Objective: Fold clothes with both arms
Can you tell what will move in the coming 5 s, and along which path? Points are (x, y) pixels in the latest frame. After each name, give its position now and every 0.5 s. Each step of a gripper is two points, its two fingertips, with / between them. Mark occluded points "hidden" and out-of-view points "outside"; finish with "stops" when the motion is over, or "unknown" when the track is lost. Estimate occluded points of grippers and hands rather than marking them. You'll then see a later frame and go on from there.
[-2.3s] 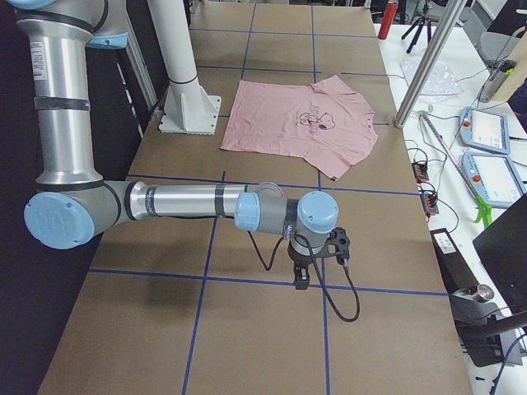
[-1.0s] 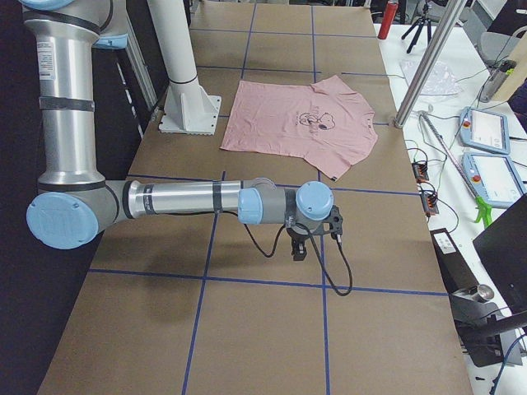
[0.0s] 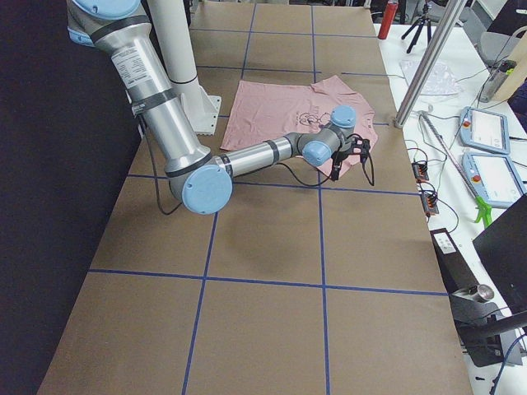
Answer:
robot's left gripper: outside outside outside outside outside outside outside outside (326, 24)/(324, 28) (337, 60)/(337, 68) (337, 74)/(337, 80)
robot's right gripper: (338, 160)/(335, 178) (340, 162)/(335, 177) (337, 169)/(333, 182) (336, 175)/(334, 180) (336, 174)/(335, 174) (337, 149)/(337, 149) (341, 137)/(341, 137) (346, 128)/(343, 134) (343, 111)/(338, 128) (334, 113)/(329, 132) (331, 112)/(326, 131)

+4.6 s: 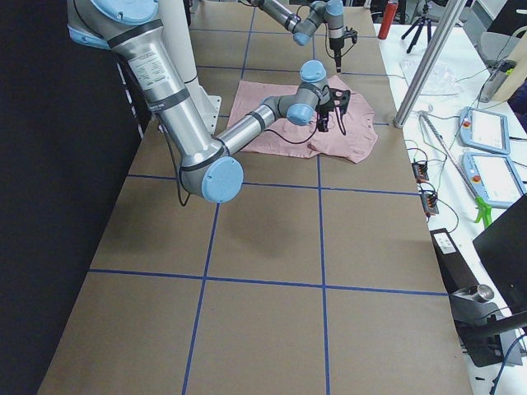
robot's left gripper: (338, 66)/(338, 73) (336, 75)/(336, 81) (336, 79)/(336, 80) (337, 82)/(337, 82) (338, 97)/(338, 97) (341, 96)/(341, 98) (324, 83)/(325, 87) (317, 79)/(318, 83) stops
robot's right gripper: (332, 112)/(327, 131) (331, 112)/(326, 131) (331, 112)/(326, 131) (331, 114)/(326, 132) (331, 118)/(325, 136) (330, 118)/(325, 136) (299, 112)/(290, 130) (251, 116)/(240, 129) (234, 138)/(222, 149) (229, 142)/(219, 151) (225, 145)/(224, 146)

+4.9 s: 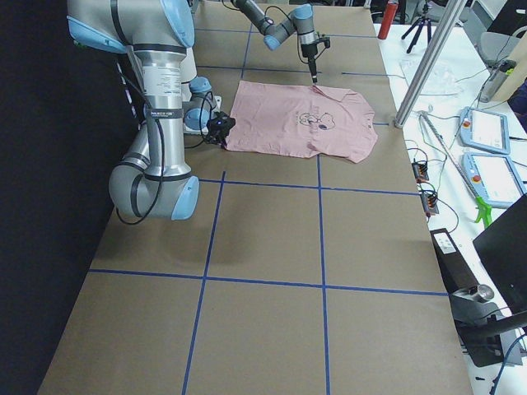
pink Snoopy T-shirt: (301, 122) (301, 121) (301, 121) (301, 121) (301, 121) (301, 121) (300, 121) (297, 121) (294, 122) (302, 122) (312, 122)
robot's left gripper: (314, 80)/(315, 84) (290, 84)/(291, 87) (255, 79)/(257, 85) (242, 79)/(244, 85) (240, 80)/(242, 86) (241, 82)/(242, 84) (241, 83)/(241, 83) (229, 77)/(229, 77) (237, 69)/(237, 69) (281, 71)/(281, 71) (312, 63)/(312, 64)
robot's right gripper: (226, 145)/(224, 147) (224, 140)/(224, 140) (223, 137)/(223, 138) (223, 137)/(223, 137) (223, 137)/(223, 137) (223, 137)/(222, 137) (222, 137)/(222, 137) (215, 135)/(215, 135) (229, 130)/(229, 130) (283, 129)/(283, 130) (323, 132)/(323, 133)

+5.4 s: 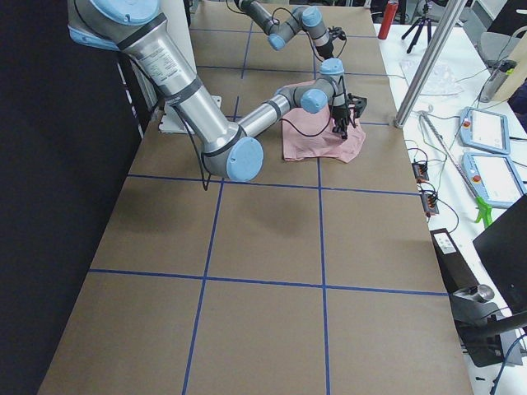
pink Snoopy T-shirt: (322, 123) (323, 123) (324, 123) (324, 123) (324, 123) (324, 123) (324, 123) (318, 125) (313, 126) (270, 135) (255, 139)
robot's left gripper: (335, 73)/(335, 73) (342, 82)/(342, 82) (342, 82)/(343, 83) (341, 77)/(342, 78) (340, 73)/(342, 74) (340, 73)/(341, 74) (339, 74)/(341, 74) (339, 74)/(341, 74) (340, 74)/(341, 74) (339, 74)/(341, 74) (324, 77)/(327, 77)
robot's right gripper: (345, 138)/(345, 138) (351, 145)/(350, 145) (352, 145)/(352, 145) (350, 137)/(344, 147) (312, 142)/(302, 157) (292, 147)/(285, 155) (290, 150)/(284, 158) (287, 154)/(287, 154) (271, 149)/(271, 149) (208, 135)/(208, 135) (193, 134)/(187, 141)

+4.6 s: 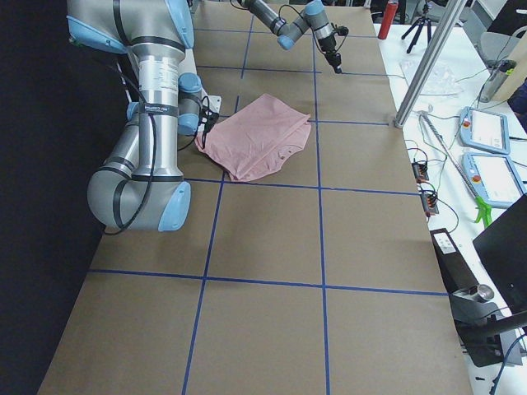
pink Snoopy T-shirt: (256, 138) (255, 139) (254, 139) (254, 140) (254, 140) (254, 140) (259, 137) (276, 128) (293, 119) (301, 114) (301, 114)
robot's left gripper: (338, 74)/(340, 75) (312, 79)/(315, 79) (269, 90)/(273, 92) (255, 96)/(259, 100) (258, 97)/(262, 100) (260, 97)/(264, 99) (264, 97)/(264, 97) (294, 85)/(294, 85) (337, 88)/(338, 88) (345, 85)/(347, 86) (341, 83)/(343, 84)
robot's right gripper: (195, 135)/(194, 135) (203, 132)/(194, 143) (259, 124)/(249, 141) (277, 127)/(267, 144) (278, 128)/(269, 145) (279, 128)/(269, 145) (278, 130)/(269, 147) (278, 131)/(269, 148) (278, 129)/(268, 145) (265, 116)/(256, 132) (255, 118)/(247, 131)

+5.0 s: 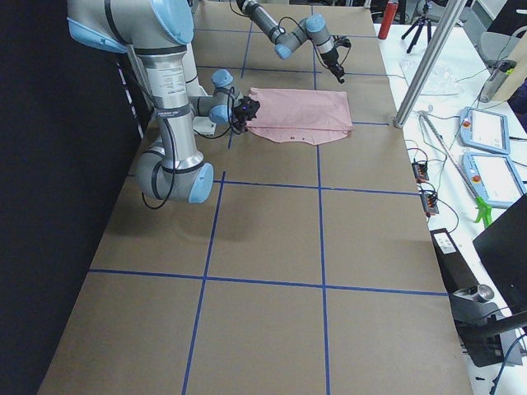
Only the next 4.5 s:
robot's left gripper: (341, 83)/(343, 84) (341, 83)/(343, 84) (341, 83)/(343, 84) (341, 83)/(343, 84) (341, 84)/(343, 85) (340, 84)/(342, 85) (340, 84)/(342, 85) (337, 85)/(339, 86) (294, 89)/(297, 90) (265, 91)/(270, 94)
robot's right gripper: (255, 118)/(247, 130) (254, 121)/(249, 129) (253, 125)/(253, 126) (254, 126)/(254, 127) (258, 123)/(252, 131) (258, 123)/(250, 133) (256, 126)/(252, 131) (255, 125)/(255, 126) stops

